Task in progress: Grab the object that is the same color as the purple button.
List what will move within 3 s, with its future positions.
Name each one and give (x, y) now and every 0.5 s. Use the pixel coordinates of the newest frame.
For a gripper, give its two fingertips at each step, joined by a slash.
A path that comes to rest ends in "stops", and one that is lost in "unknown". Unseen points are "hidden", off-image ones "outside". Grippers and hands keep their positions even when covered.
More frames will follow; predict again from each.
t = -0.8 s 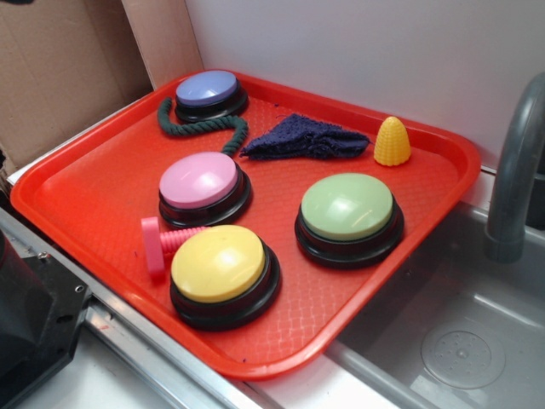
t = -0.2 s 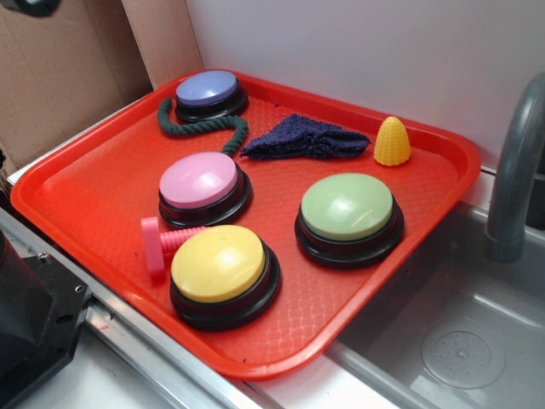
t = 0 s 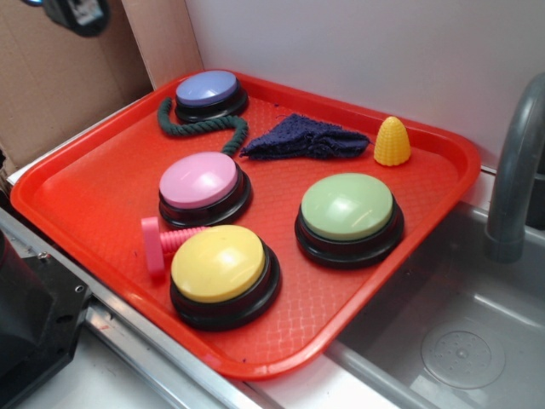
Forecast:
dark purple cloth: (305, 140) (305, 140) (305, 140) (307, 141) (311, 139) (310, 132) (284, 116)
robot's right gripper: (50, 7)/(94, 28) (167, 32)/(211, 67) (253, 75)/(282, 111) (289, 108)/(314, 140) (305, 126)/(328, 156) (308, 130)/(324, 150) (285, 127)/(301, 141)

